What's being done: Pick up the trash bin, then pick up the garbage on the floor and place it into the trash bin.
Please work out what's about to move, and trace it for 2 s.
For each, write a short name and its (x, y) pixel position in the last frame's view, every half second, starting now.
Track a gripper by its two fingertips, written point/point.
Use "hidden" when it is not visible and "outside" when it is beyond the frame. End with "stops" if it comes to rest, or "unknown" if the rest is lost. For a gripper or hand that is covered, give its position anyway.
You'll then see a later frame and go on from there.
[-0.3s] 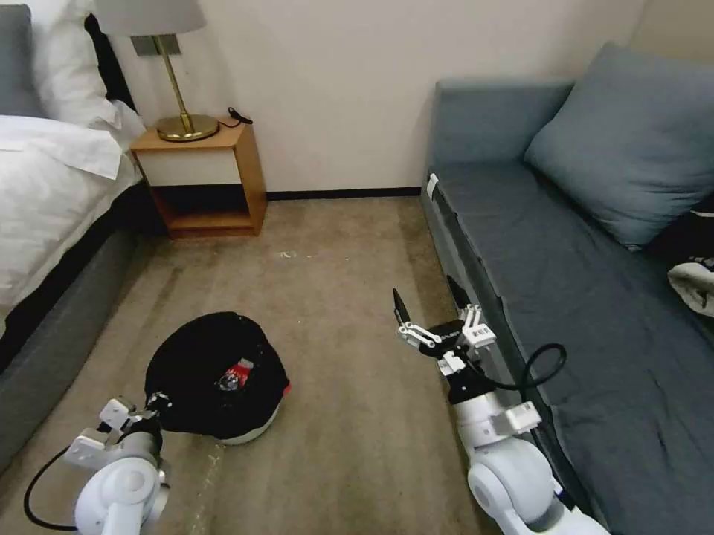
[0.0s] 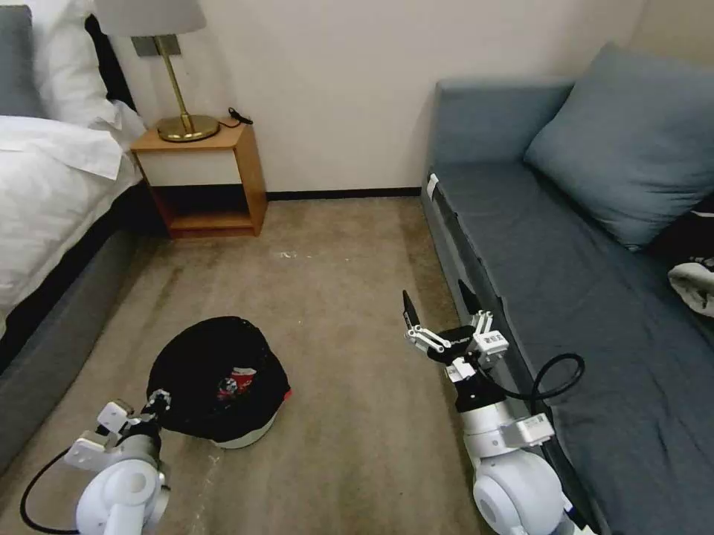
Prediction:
robot's left gripper: (151, 403)/(164, 385) (111, 354)/(156, 327) (143, 329)/(208, 325) (157, 349)/(219, 350) (157, 349)/(218, 349)
robot's right gripper: (464, 285)/(409, 295) (483, 288)/(426, 294) (519, 349)/(458, 352) (516, 365)/(457, 368) (516, 365)/(456, 367)

